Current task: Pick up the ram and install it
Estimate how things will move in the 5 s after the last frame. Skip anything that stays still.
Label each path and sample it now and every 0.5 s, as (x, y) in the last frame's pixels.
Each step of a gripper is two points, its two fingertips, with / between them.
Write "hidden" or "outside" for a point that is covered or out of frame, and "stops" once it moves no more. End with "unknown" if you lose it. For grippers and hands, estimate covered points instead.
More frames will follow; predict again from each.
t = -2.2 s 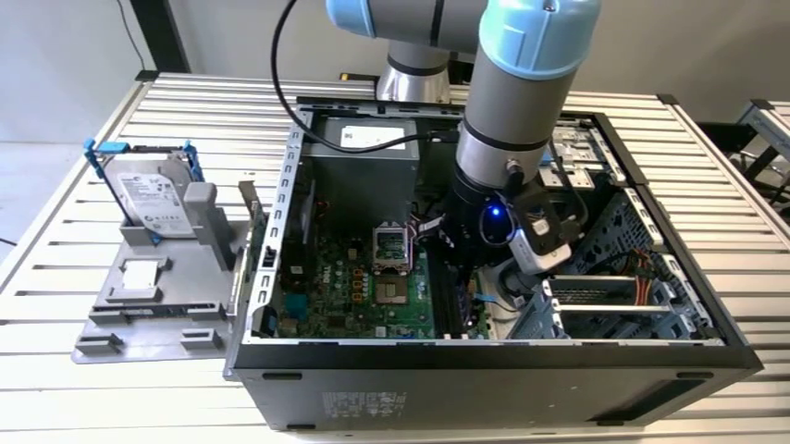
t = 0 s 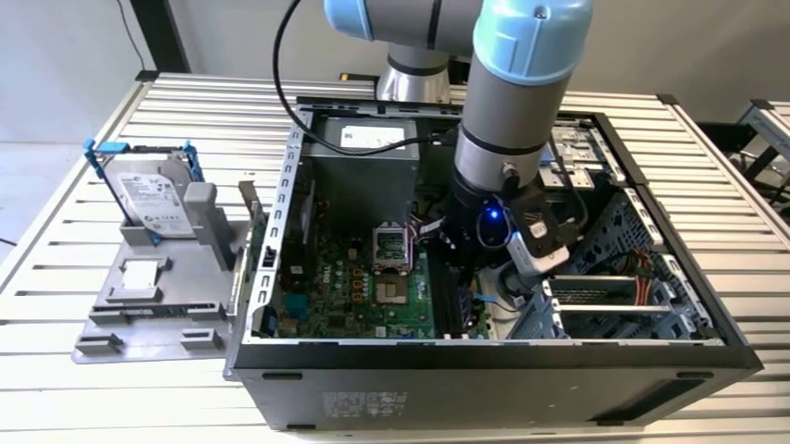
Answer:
gripper: (462, 280)/(462, 280) (463, 279)/(463, 279) (462, 281)/(462, 281) (496, 276)/(429, 274) (501, 268)/(432, 265) (504, 257)/(434, 255) (467, 263)/(467, 263) stops

